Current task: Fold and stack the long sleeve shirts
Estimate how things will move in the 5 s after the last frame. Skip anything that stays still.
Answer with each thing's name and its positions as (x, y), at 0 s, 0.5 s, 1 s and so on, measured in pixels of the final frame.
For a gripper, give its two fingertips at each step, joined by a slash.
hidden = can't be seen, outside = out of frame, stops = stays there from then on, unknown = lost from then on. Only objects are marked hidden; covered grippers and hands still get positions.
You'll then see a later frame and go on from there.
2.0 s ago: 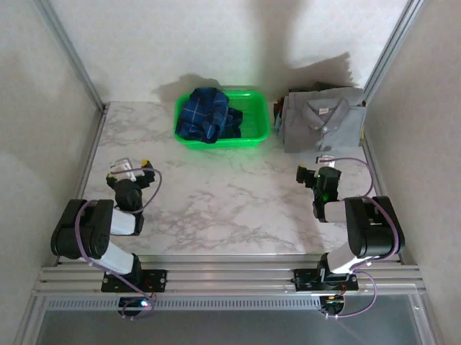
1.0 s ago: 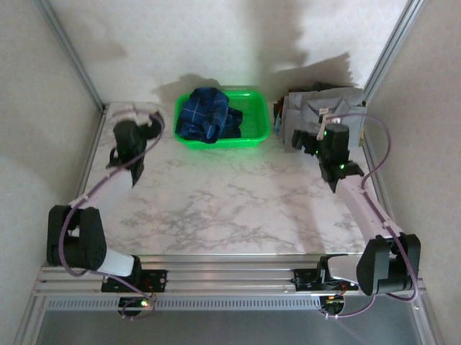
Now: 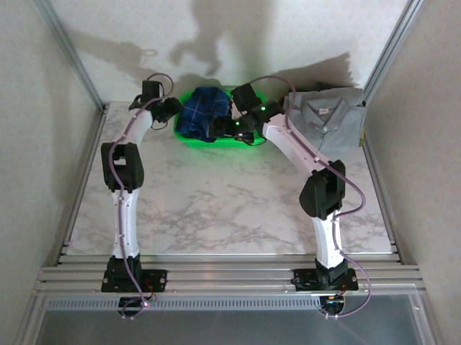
blue plaid shirt: (207, 117) (206, 130) (204, 142) (216, 152) (232, 162) (241, 170) (240, 176) (239, 178) (239, 178) (241, 167) (237, 133)
green plastic basket: (222, 119) (217, 131) (211, 144) (177, 143) (136, 138) (112, 136) stops
robot's left gripper: (173, 114)/(180, 108) (180, 118)/(183, 116) (175, 150)/(177, 149) (105, 161)/(106, 158) (94, 164)/(94, 161) (97, 174)/(96, 150) (91, 148)/(99, 120) (215, 200)/(234, 195) (230, 223)/(242, 221) (207, 175)/(207, 175) (164, 70)/(164, 69)
robot's right gripper: (214, 134)/(236, 138) (211, 122)/(232, 128) (216, 138)/(219, 140) (234, 28)/(234, 29) (242, 84)/(243, 85) (225, 138)/(240, 145) (269, 174)/(288, 178) (274, 189)/(290, 196) (278, 192)/(281, 194) (286, 158)/(286, 158) (317, 73)/(317, 73)

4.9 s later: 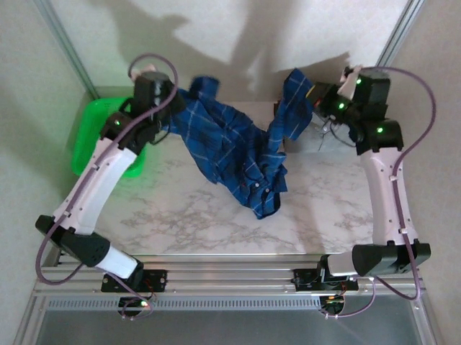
blue plaid shirt: (241, 143) (218, 94) (220, 109) (219, 142) (219, 174) (220, 175) (221, 176) (223, 177) (238, 190) stops
robot's left gripper: (172, 94)/(173, 94) (126, 13)/(126, 13) (148, 63)/(149, 63) (169, 212)/(185, 203) (180, 203)/(199, 186) (168, 221)/(183, 201) (167, 221)/(180, 200) (169, 204)/(182, 184) (173, 183)/(188, 166) (166, 169)/(185, 153) (173, 227)/(191, 208)
robot's right gripper: (309, 94)/(309, 94) (331, 13)/(331, 13) (323, 82)/(323, 82) (305, 198)/(317, 214) (274, 154)/(292, 162) (249, 149)/(267, 150) (248, 164)/(256, 166) (265, 182)/(265, 182) (277, 226)/(291, 229) (272, 166)/(292, 170) (262, 167)/(279, 167)

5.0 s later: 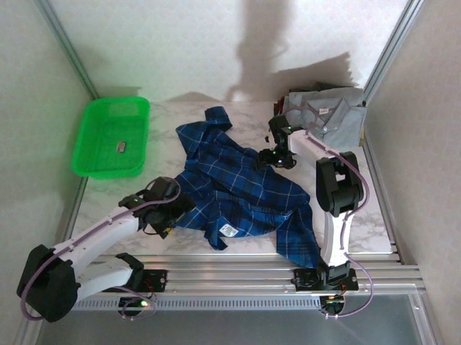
blue plaid shirt: (237, 191) (244, 185) (251, 179) (225, 194) (224, 194) (224, 193) (229, 189) (235, 186) (239, 184) (243, 182) (247, 181)
robot's left gripper: (173, 227)/(191, 208) (182, 208)/(183, 208) (182, 161)/(183, 161) (146, 193)/(162, 176) (156, 203)/(171, 185) (166, 213)/(175, 202) (167, 216)/(174, 208) (167, 209)/(168, 208) (166, 168)/(171, 165) (169, 159)/(186, 146) (202, 169)/(214, 164)
robot's right gripper: (262, 168)/(279, 167) (261, 170)/(266, 170) (281, 136)/(281, 136) (212, 187)/(226, 186) (261, 164)/(273, 168) (229, 179)/(241, 182) (211, 179)/(223, 182) (250, 154)/(250, 154) (307, 152)/(307, 152) (301, 169)/(301, 169) (300, 171)/(300, 171)

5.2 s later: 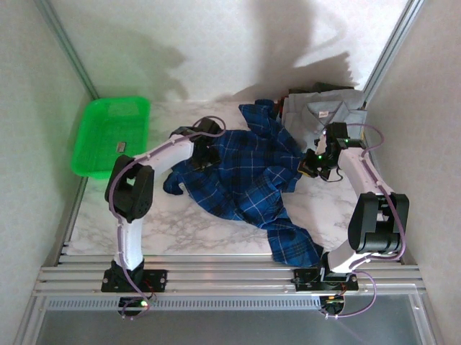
blue plaid shirt: (249, 180) (249, 180) (247, 182) (245, 184) (244, 186) (245, 186) (244, 187) (243, 186) (238, 182) (235, 178) (233, 177)
robot's left gripper: (205, 168)/(216, 164) (204, 172)/(205, 172) (187, 184)/(187, 183) (182, 231)/(183, 230) (179, 218)/(198, 198) (188, 188)/(199, 175) (159, 237)/(172, 223) (182, 193)/(196, 176) (168, 186)/(184, 173) (168, 174)/(186, 164) (168, 173)/(187, 162)
robot's right gripper: (300, 171)/(300, 171) (300, 171)/(300, 171) (304, 158)/(304, 158) (315, 146)/(315, 146) (316, 156)/(316, 156) (318, 167)/(318, 167) (319, 167)/(319, 167) (319, 166)/(319, 166) (323, 159)/(323, 159) (288, 172)/(301, 172) (296, 173)/(312, 180)

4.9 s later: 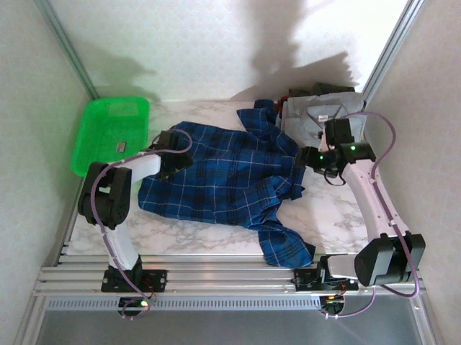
blue plaid shirt: (233, 178) (233, 177) (230, 176) (235, 175) (230, 175) (237, 178) (241, 178) (233, 178) (230, 178) (227, 178) (222, 178)
robot's left gripper: (168, 173)/(187, 162) (169, 170)/(188, 160) (162, 170)/(180, 158) (164, 164)/(182, 152) (167, 152)/(187, 139) (224, 152)/(244, 143) (240, 159)/(258, 151) (219, 151)/(236, 140) (217, 139)/(235, 126) (196, 210)/(215, 198) (177, 206)/(196, 194)
robot's right gripper: (300, 162)/(318, 168) (290, 194)/(304, 200) (310, 178)/(311, 179) (315, 173)/(327, 180) (275, 211)/(290, 217) (282, 242)/(283, 242) (293, 239)/(293, 239) (296, 251)/(297, 251) (290, 205)/(303, 217) (284, 185)/(293, 192) (291, 186)/(292, 186)

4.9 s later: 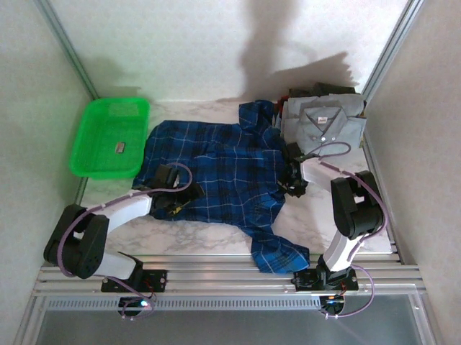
blue plaid shirt: (221, 178) (223, 175) (224, 175) (224, 175) (224, 175) (224, 174) (224, 174) (226, 174) (234, 177) (239, 179) (239, 180)
robot's left gripper: (180, 207)/(199, 195) (175, 203)/(195, 192) (155, 189)/(174, 173) (129, 211)/(146, 191) (129, 216)/(138, 205) (129, 213)/(136, 204) (135, 203)/(135, 203) (137, 202)/(137, 202) (151, 206)/(152, 204) (150, 217)/(161, 203) (156, 222)/(165, 210)
robot's right gripper: (286, 189)/(289, 191) (296, 167)/(304, 170) (282, 191)/(295, 198) (265, 216)/(274, 221) (281, 226)/(282, 226) (284, 218)/(292, 224) (276, 216)/(280, 219) (290, 215)/(290, 215) (308, 226)/(308, 226) (310, 229)/(310, 229) (310, 230)/(310, 230)

